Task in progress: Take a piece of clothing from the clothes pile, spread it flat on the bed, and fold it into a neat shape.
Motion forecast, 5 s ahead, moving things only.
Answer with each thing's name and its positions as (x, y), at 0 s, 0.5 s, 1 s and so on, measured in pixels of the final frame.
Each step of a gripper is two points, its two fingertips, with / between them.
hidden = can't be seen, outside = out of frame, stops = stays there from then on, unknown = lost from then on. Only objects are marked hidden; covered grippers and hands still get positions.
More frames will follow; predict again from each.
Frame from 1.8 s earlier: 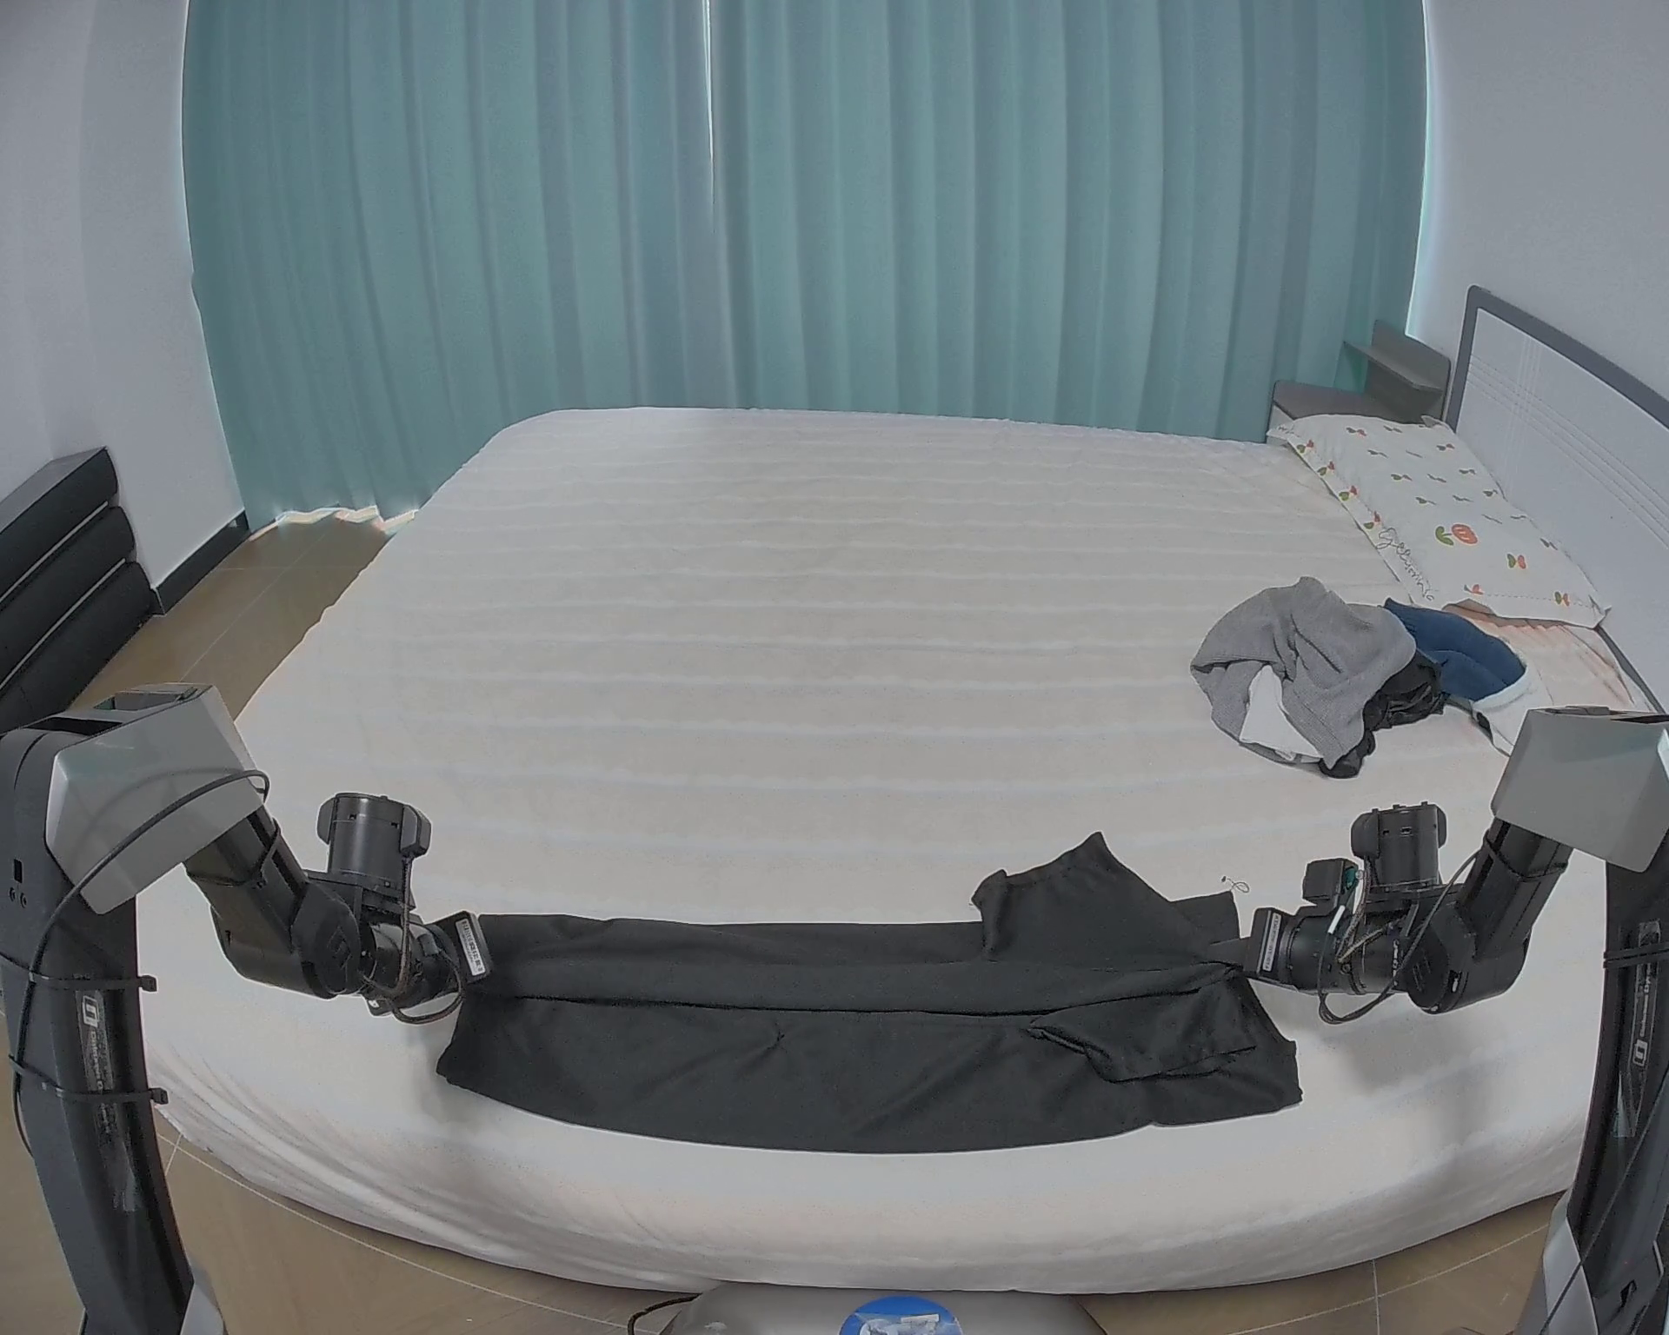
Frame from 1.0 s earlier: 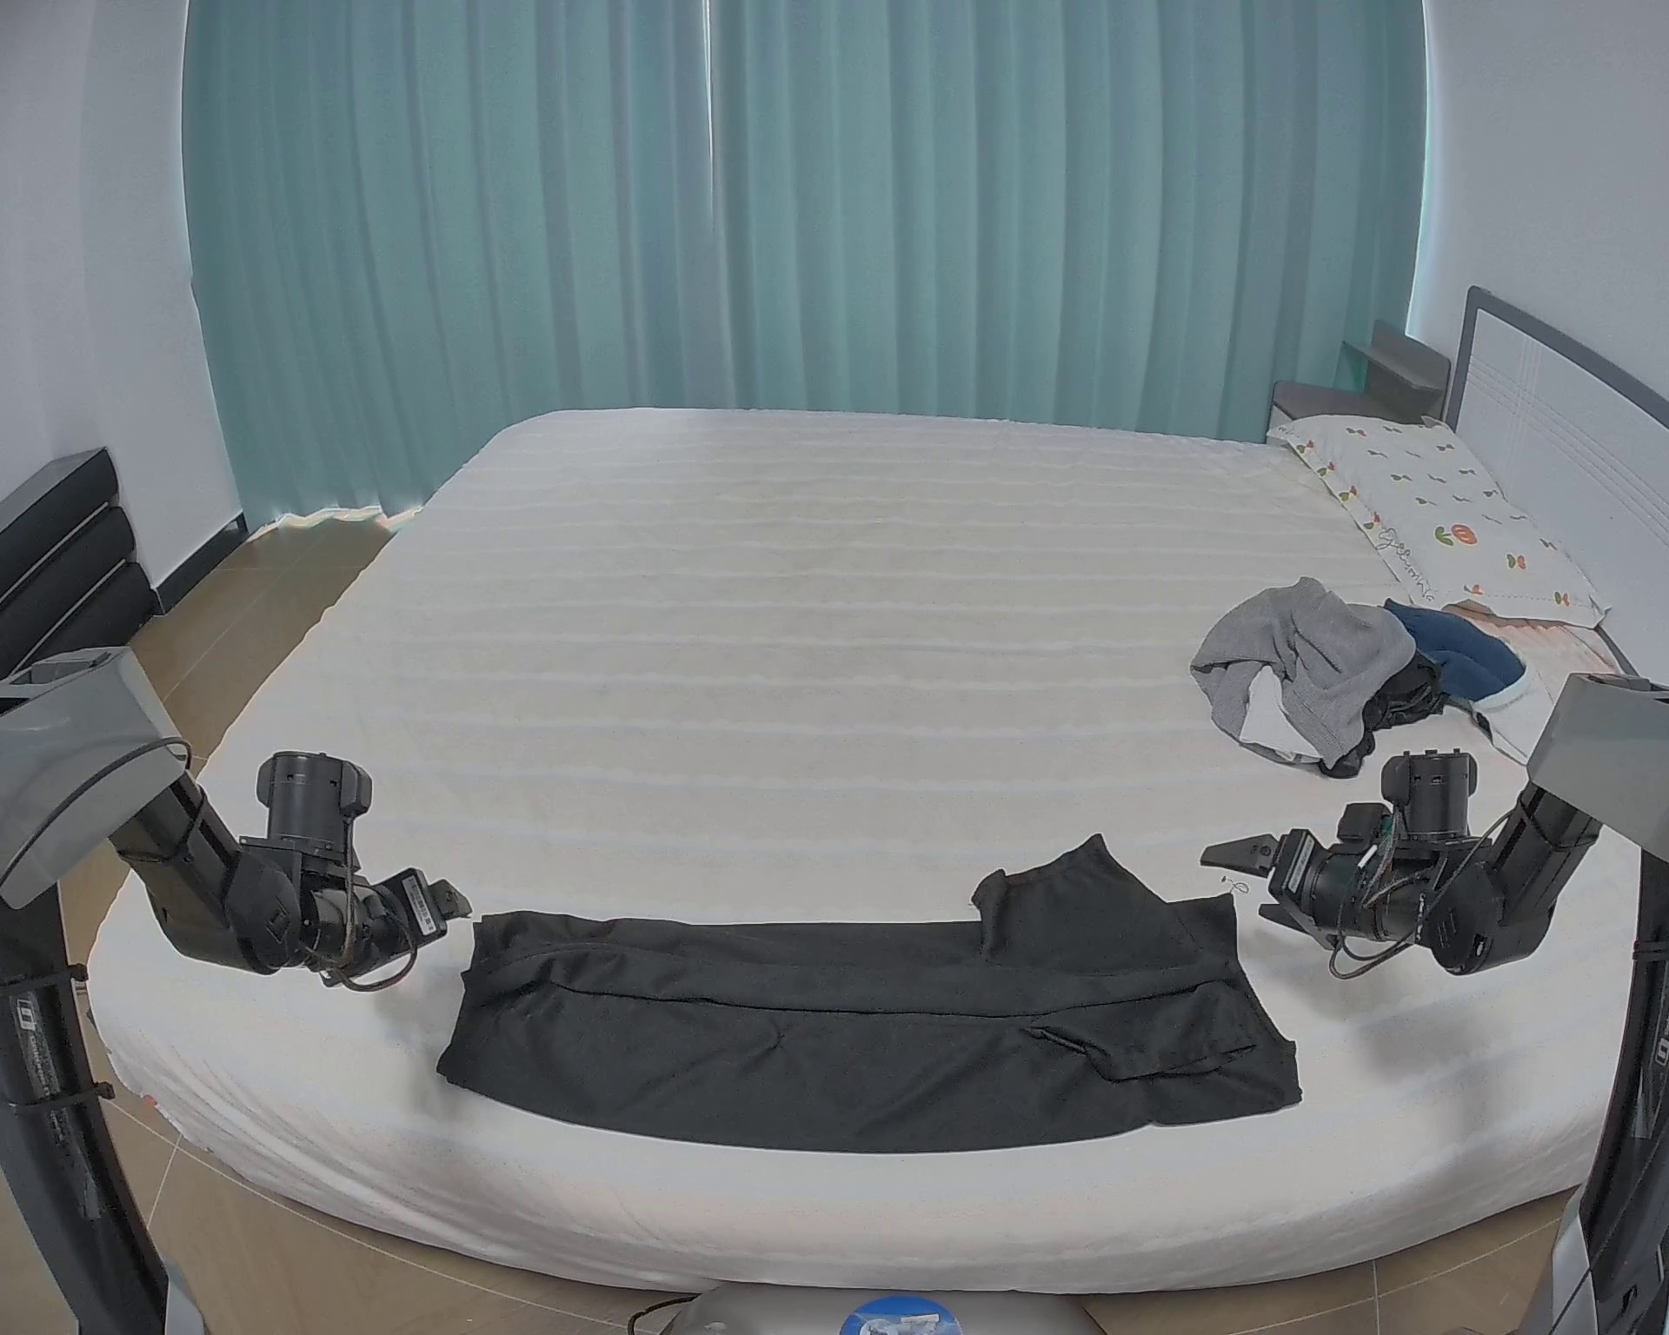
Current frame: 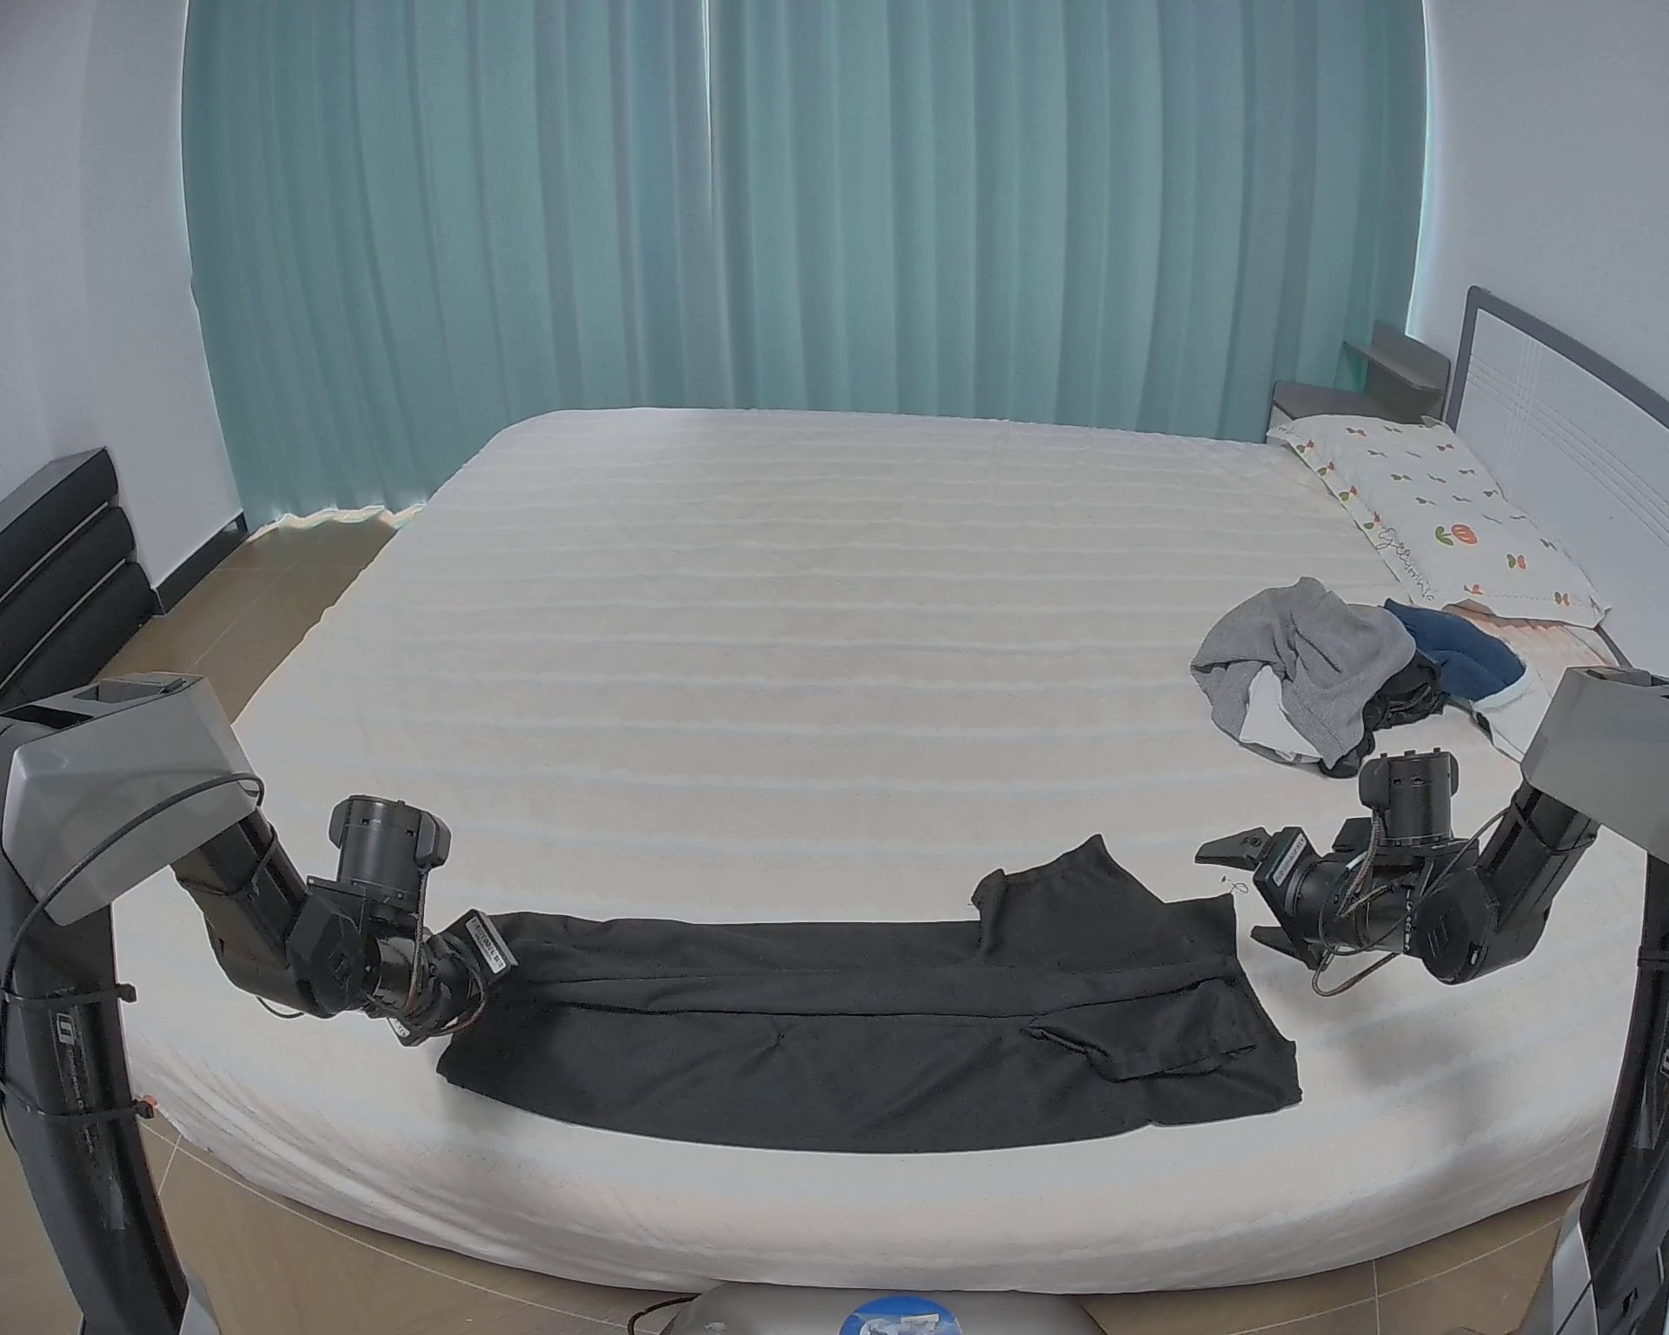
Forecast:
robot's left gripper: (486, 991)/(490, 988) (471, 973)/(476, 969) (474, 979)/(478, 975) (475, 980)/(479, 976) (475, 974)/(479, 970) (476, 912)/(479, 908) (468, 898)/(472, 894) (469, 1002)/(473, 999) (417, 1004)/(502, 951) (441, 930)/(511, 859) (474, 919)/(519, 880)
robot's right gripper: (1203, 846)/(1256, 923) (1188, 876)/(1242, 960) (1129, 873)/(1185, 961) (1130, 899)/(1191, 980) (1158, 927)/(1169, 942) (1174, 860)/(1177, 865) (1195, 859)/(1197, 864) (1197, 958)/(1200, 962) (1180, 891)/(1249, 959) (1203, 818)/(1256, 897) (1200, 827)/(1250, 908)

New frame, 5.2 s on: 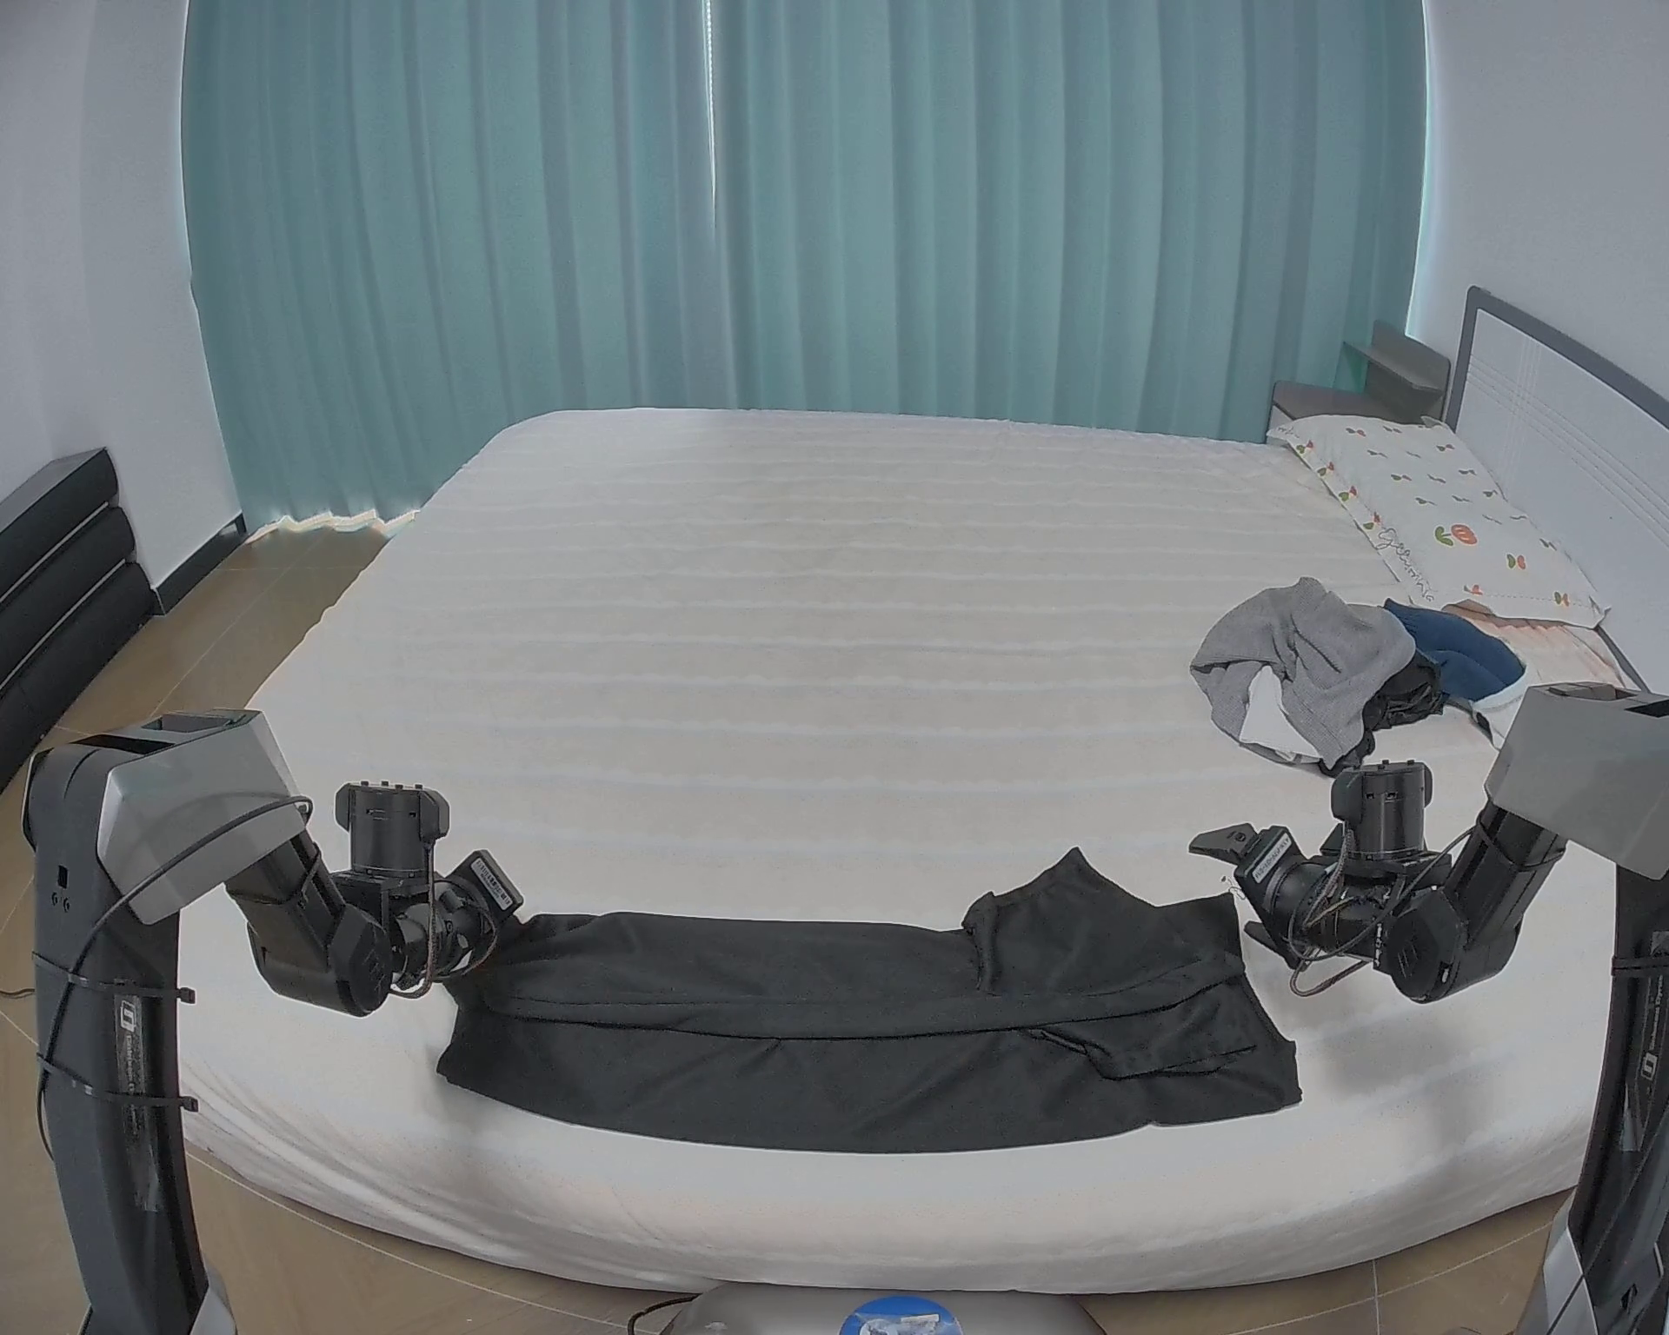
robot's left gripper: (494, 905)/(499, 902) (479, 895)/(482, 891) (466, 899)/(470, 895) (462, 898)/(465, 894) (430, 939)/(490, 864) (427, 935)/(486, 858) (428, 936)/(487, 859) (428, 936)/(487, 859) (427, 936)/(487, 860) (416, 935)/(477, 857) (406, 991)/(487, 929)
robot's right gripper: (1202, 833)/(1252, 913) (1194, 829)/(1244, 906) (1229, 854)/(1231, 858) (1233, 861)/(1236, 866) (1165, 877)/(1169, 880) (1114, 858)/(1175, 883) (1100, 870)/(1167, 898) (1154, 906)/(1158, 908) (1202, 924)/(1207, 926) (1218, 955)/(1222, 956) (1183, 909)/(1255, 964)

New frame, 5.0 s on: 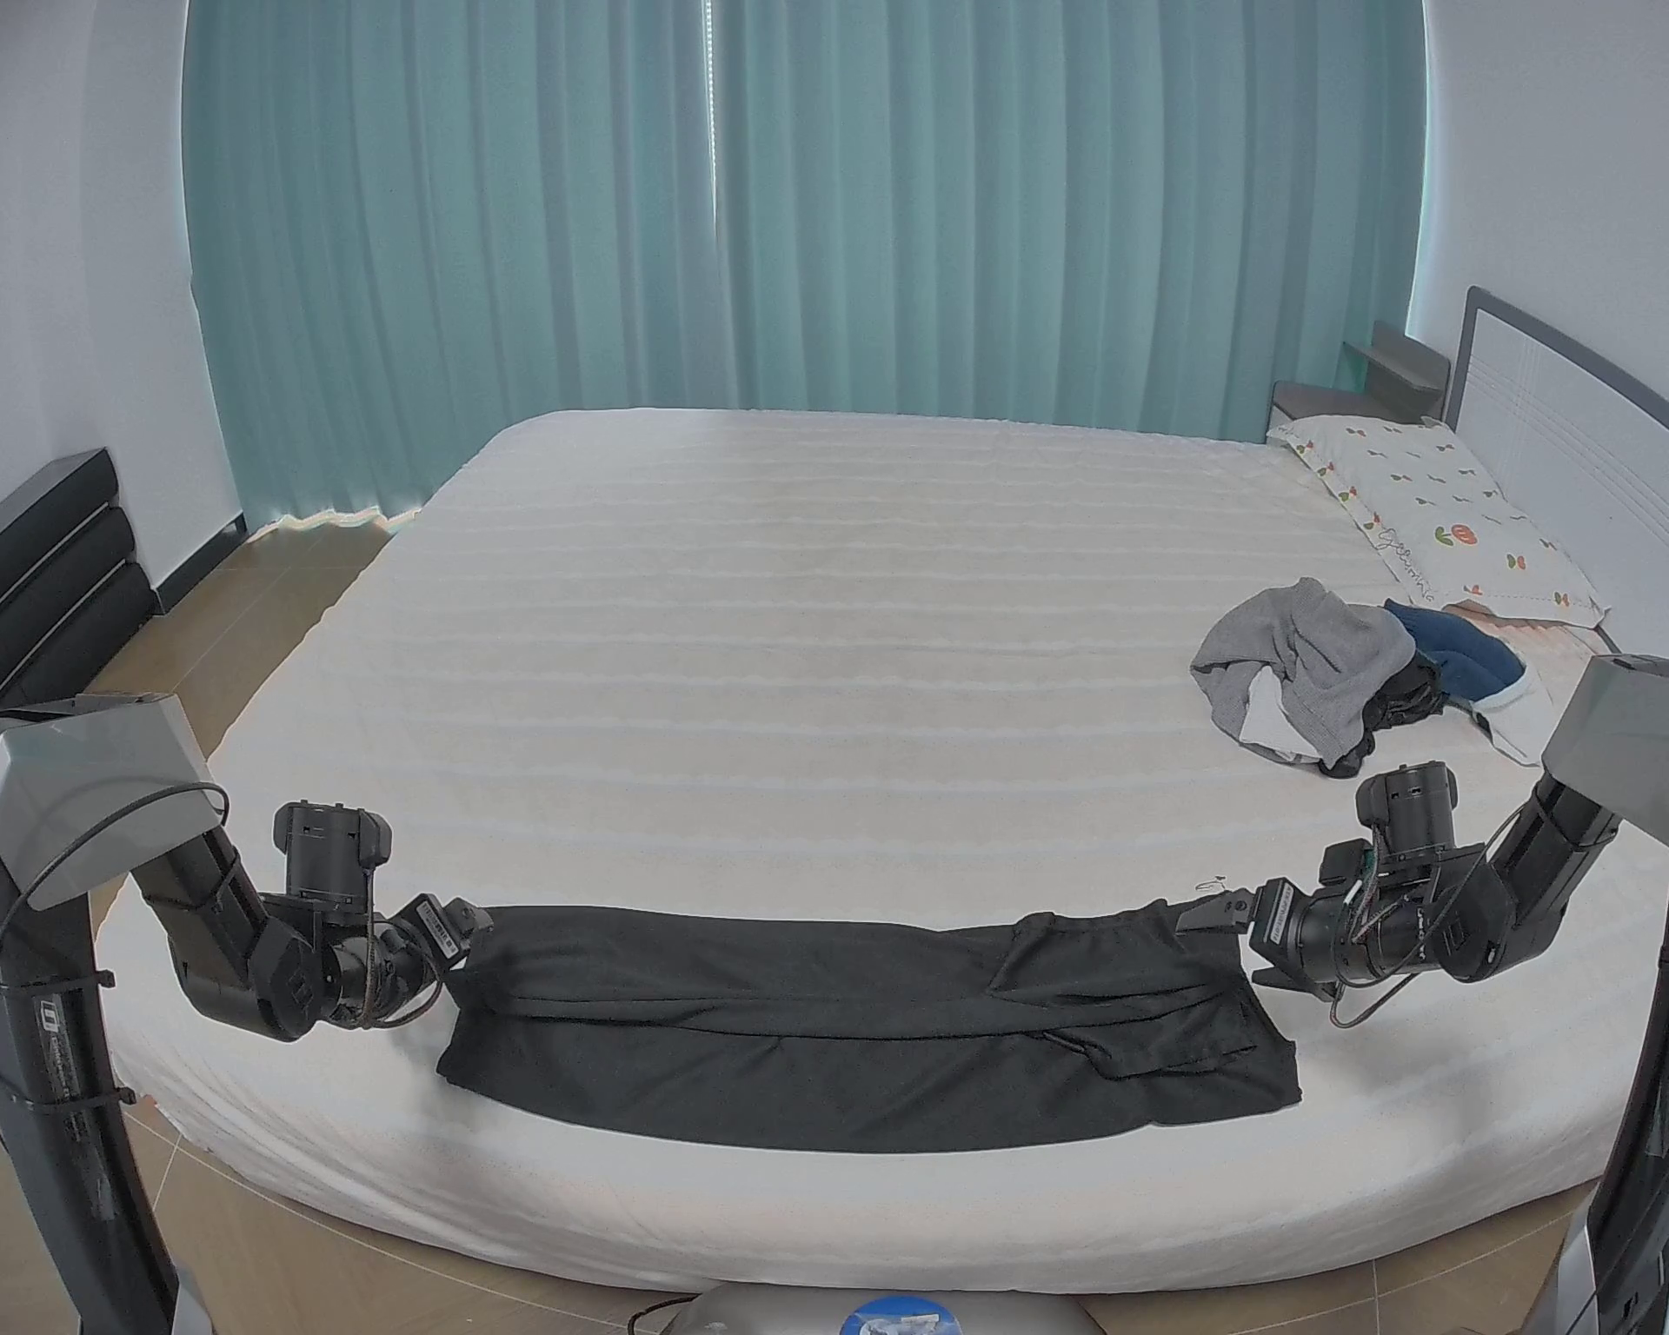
black shirt: (871, 1025) (871, 1025) (871, 1025) (871, 1022) (871, 1022) (871, 1022) (871, 1022) (871, 1022) (871, 1022) (863, 1010) (861, 985)
robot's left gripper: (406, 991)/(487, 929) (438, 1012)/(517, 960) (463, 947)/(468, 943) (470, 895)/(475, 890) (473, 894)/(478, 889) (474, 879)/(478, 874) (472, 880)/(477, 875) (471, 879)/(475, 874) (470, 879)/(475, 874) (471, 848)/(475, 843) (449, 822)/(454, 817)
robot's right gripper: (1183, 909)/(1255, 964) (1165, 912)/(1238, 990) (1122, 920)/(1196, 1007) (1091, 926)/(1163, 1012) (1118, 957)/(1136, 980) (1141, 944)/(1145, 949) (1097, 921)/(1161, 997) (1094, 912)/(1163, 1000) (1127, 952)/(1138, 966) (1144, 908)/(1147, 913) (1158, 843)/(1162, 848)

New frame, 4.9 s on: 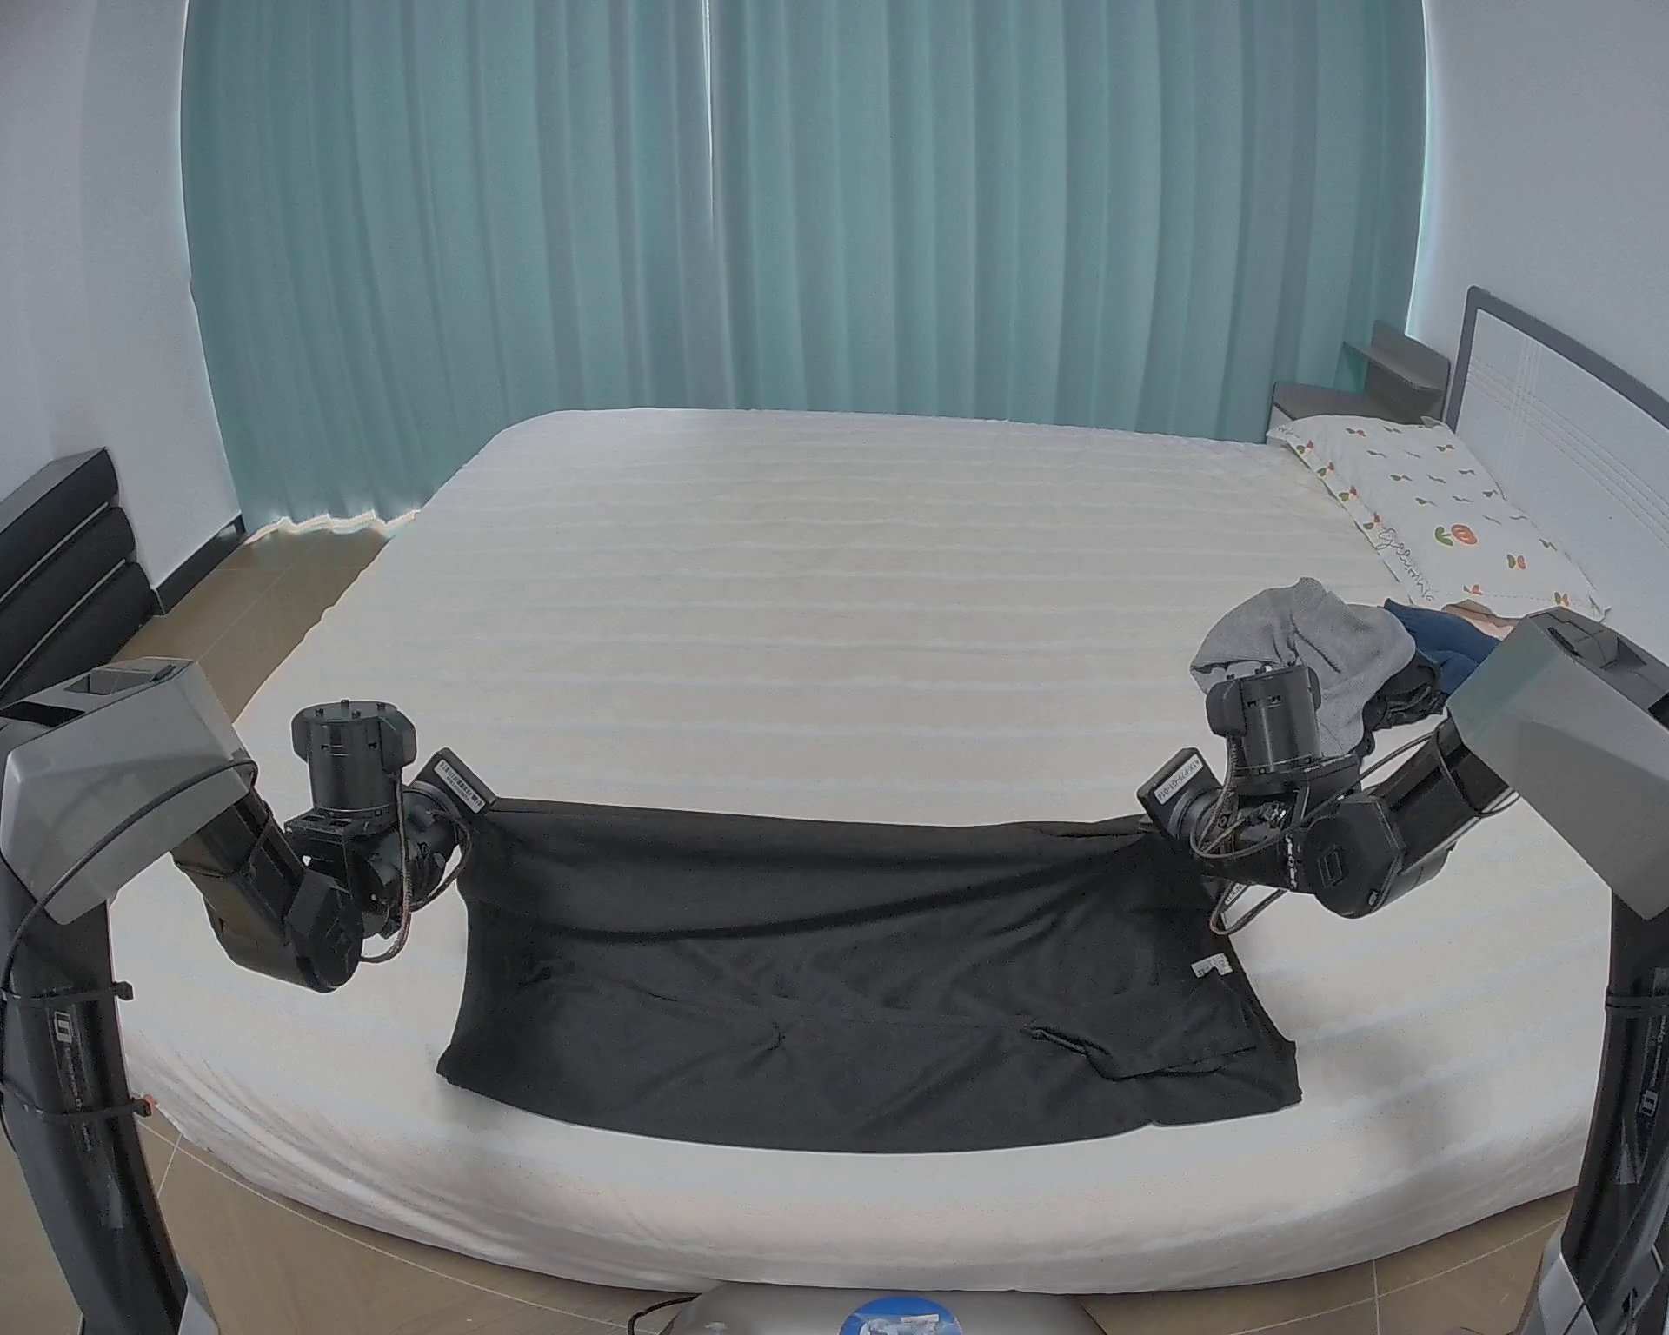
black shirt: (858, 975) (871, 1022) stops
robot's left gripper: (456, 803)/(460, 798) (447, 920)/(453, 917) (444, 986)/(471, 973) (403, 1015)/(489, 965) (427, 1083)/(512, 1031) (446, 1063)/(476, 1045) (439, 1073)/(444, 1070) (407, 1096)/(475, 1049) (401, 1100)/(482, 1043) (399, 1098)/(480, 1041) (389, 1081)/(468, 1021)
robot's right gripper: (1154, 820)/(1157, 825) (1167, 941)/(1172, 945) (1160, 975)/(1165, 979) (1133, 912)/(1211, 983) (1166, 910)/(1228, 992) (1178, 946)/(1237, 1031) (1147, 988)/(1207, 1073) (1134, 989)/(1198, 1071) (1160, 1023)/(1174, 1039) (1173, 1047)/(1177, 1051) (1142, 1040)/(1203, 1099)

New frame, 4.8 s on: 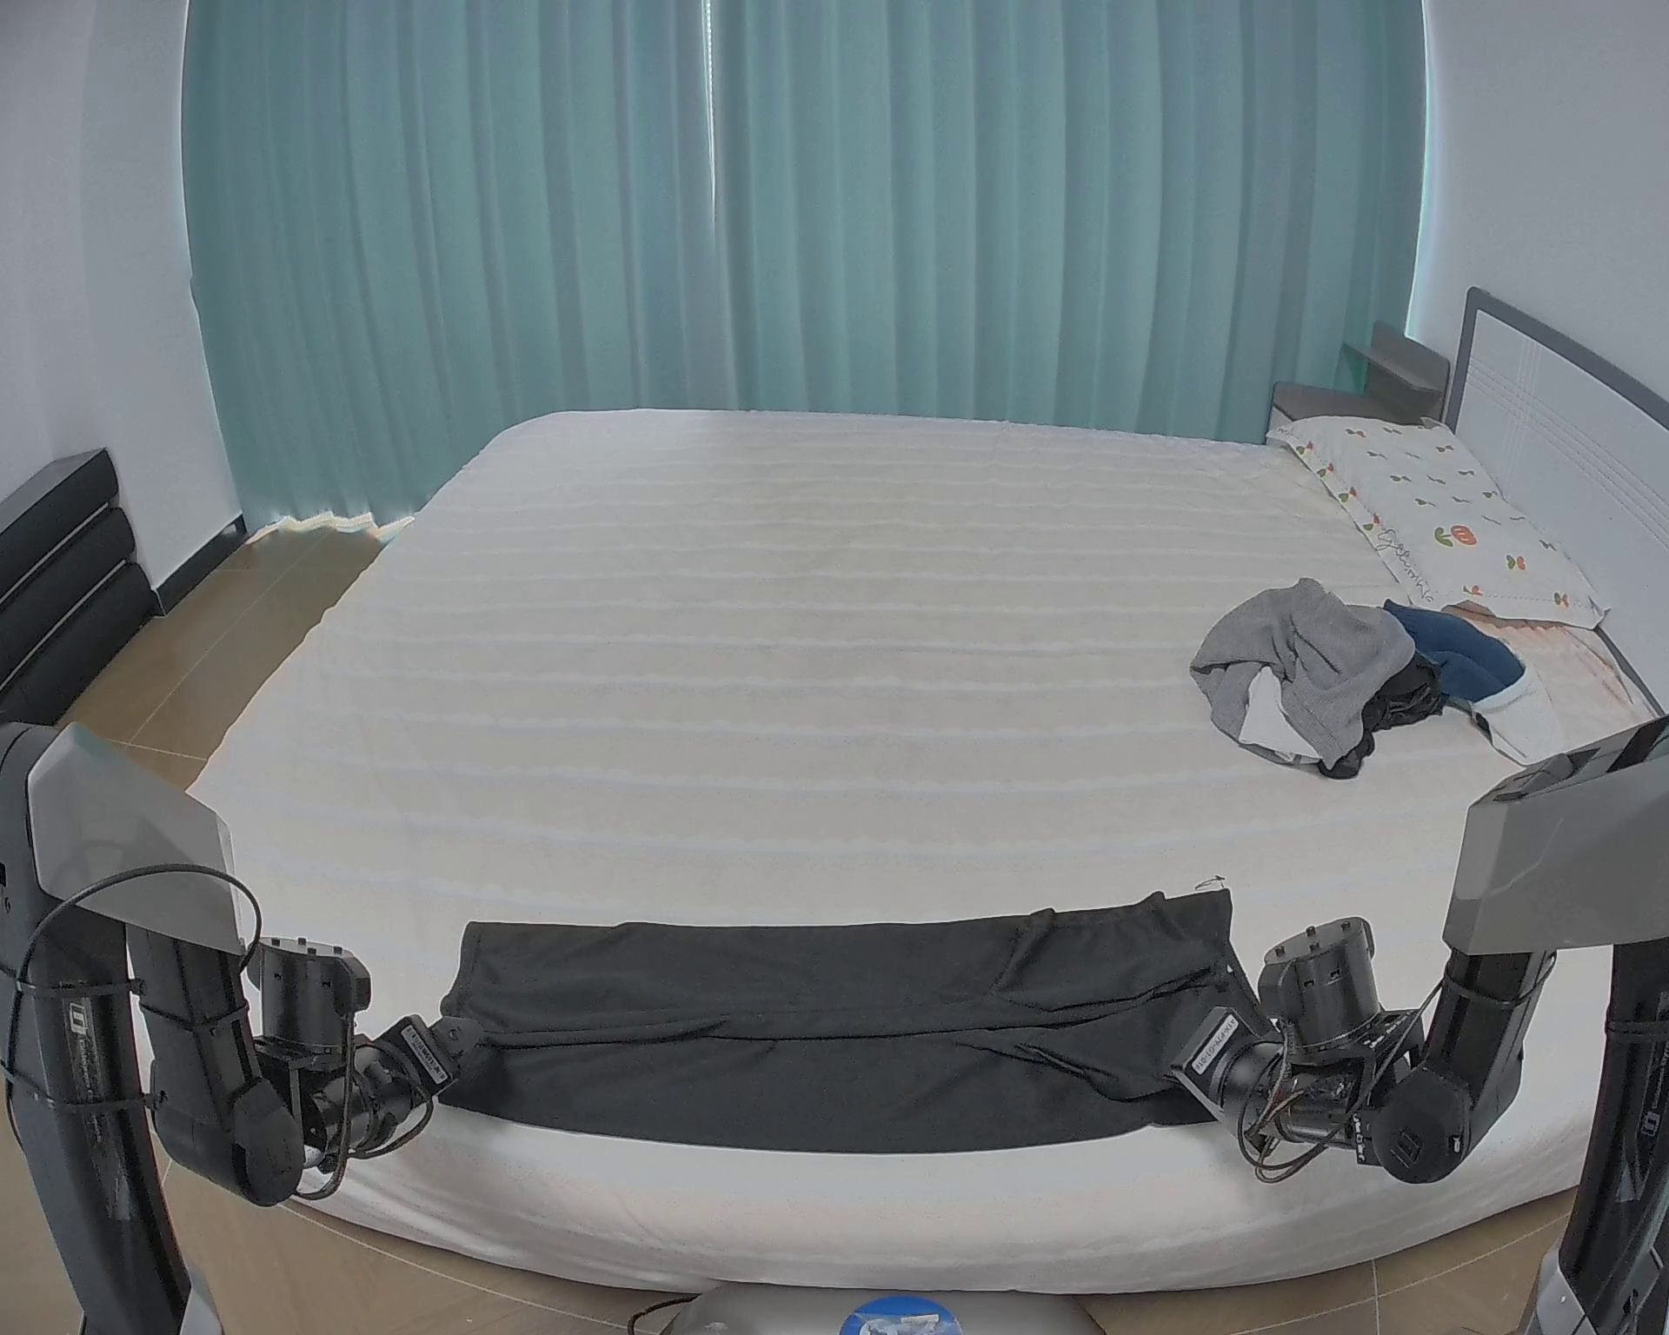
black shirt: (868, 1027) (868, 1027) (868, 1027) (868, 1027) (868, 1027) (868, 1027) (868, 1027) (868, 1020) (871, 992) (851, 987) (813, 990)
robot's left gripper: (394, 1090)/(474, 1031) (386, 1073)/(464, 1012) (377, 1038)/(451, 974) (413, 986)/(492, 935) (451, 988)/(538, 961) (466, 1009)/(551, 989) (495, 994)/(502, 992) (494, 988)/(501, 986) (511, 932)/(517, 929) (558, 920)/(566, 917) (683, 864)/(692, 862)
robot's right gripper: (1170, 1059)/(1180, 1070) (1145, 1022)/(1219, 1094) (1196, 942)/(1257, 1026) (1223, 918)/(1269, 1009) (1217, 937)/(1263, 1026) (1213, 947)/(1260, 1034) (1214, 949)/(1260, 1036) (1226, 938)/(1271, 1027) (1226, 937)/(1270, 1026) (1225, 941)/(1269, 1030) (1212, 942)/(1253, 1029)

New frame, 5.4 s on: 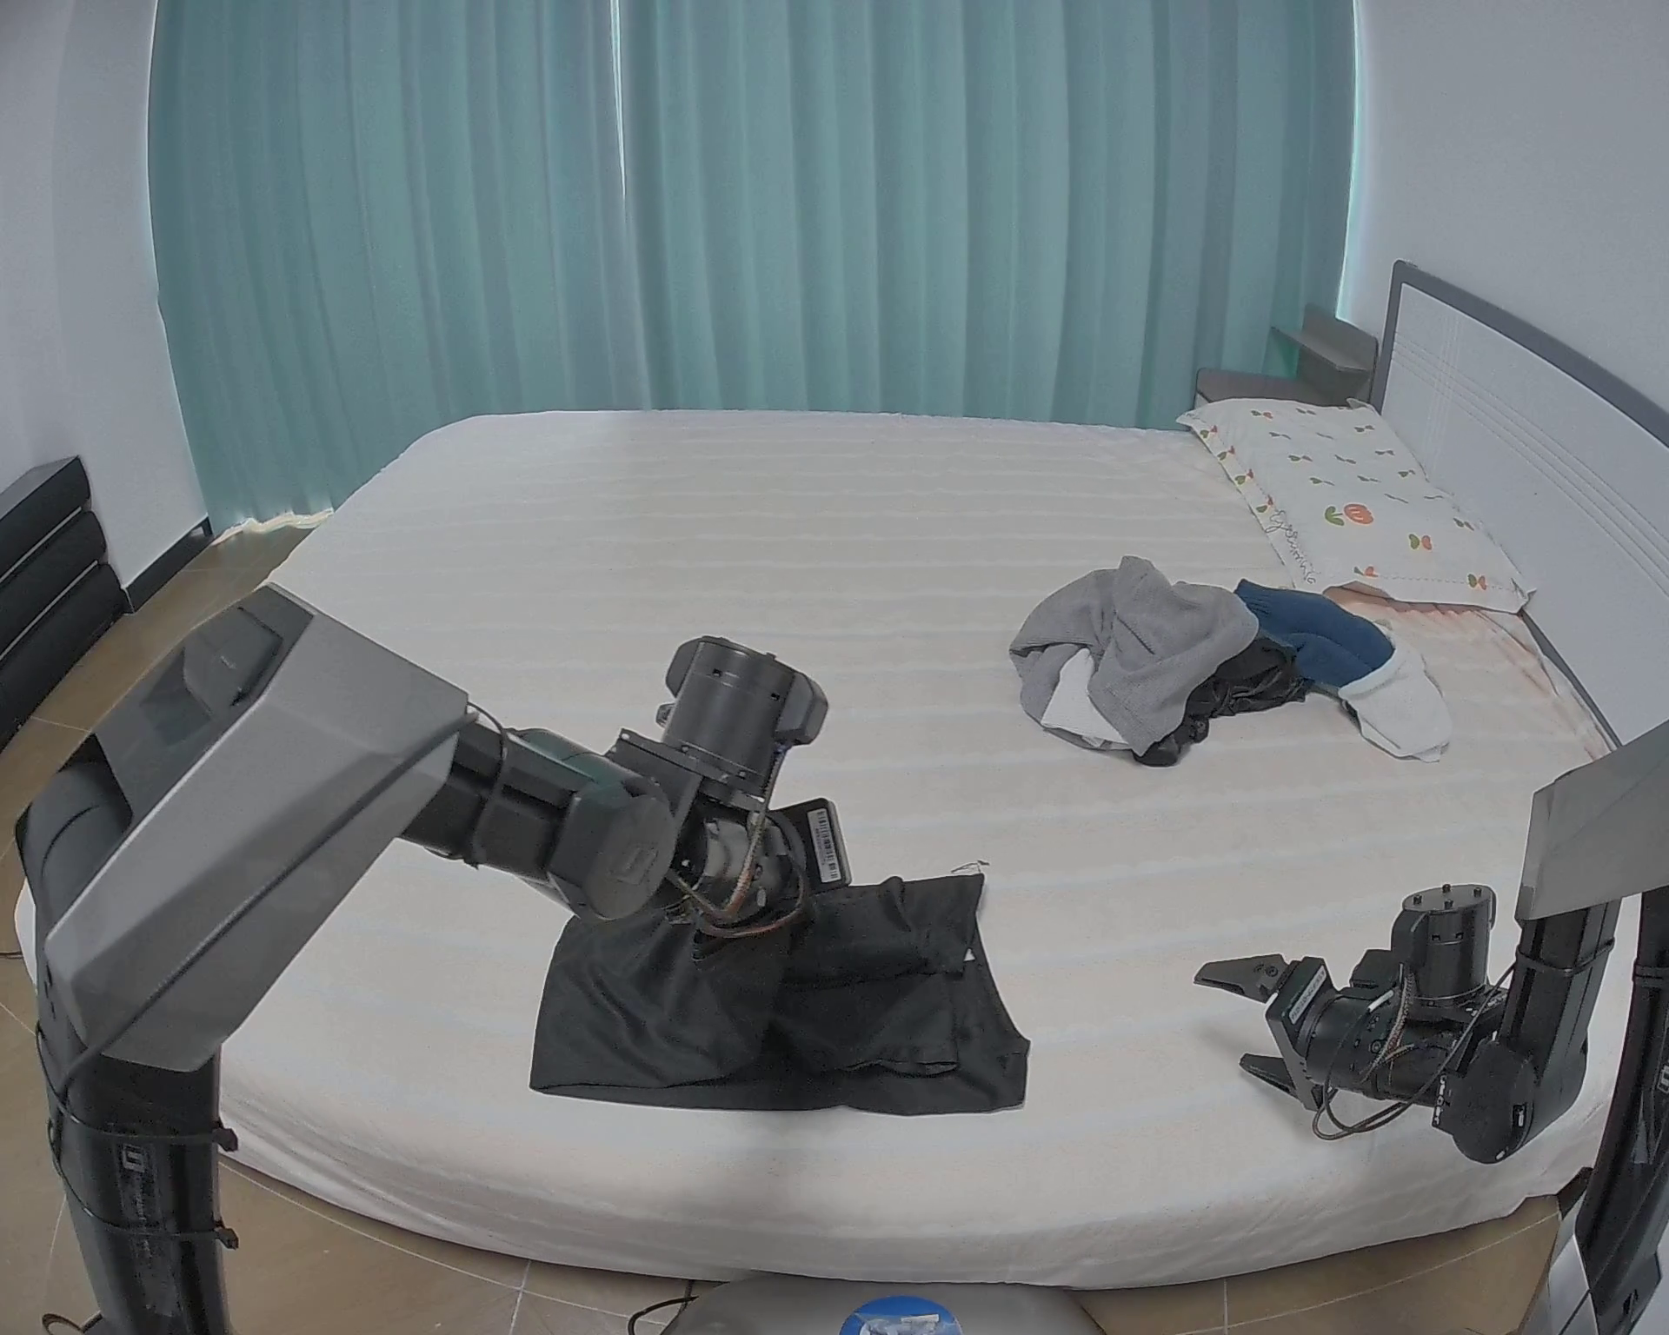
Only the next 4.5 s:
black shirt: (780, 993) (765, 999) (751, 1004) (750, 1004) (784, 1004) (872, 1005) (958, 1011) (978, 1020) stops
robot's left gripper: (800, 872)/(809, 870) (831, 907)/(869, 896) (765, 954)/(890, 903) (621, 987)/(714, 904) (533, 1004)/(603, 908) (513, 1012)/(578, 917) stops
robot's right gripper: (1205, 965)/(1247, 1049) (1203, 972)/(1245, 1055) (1203, 972)/(1246, 1056) (1190, 978)/(1237, 1058) (1115, 973)/(1191, 1041) (976, 913)/(1089, 955) (955, 931)/(1077, 956) (988, 954)/(1096, 970) (1105, 991)/(1112, 991) (1178, 1035)/(1184, 1036)

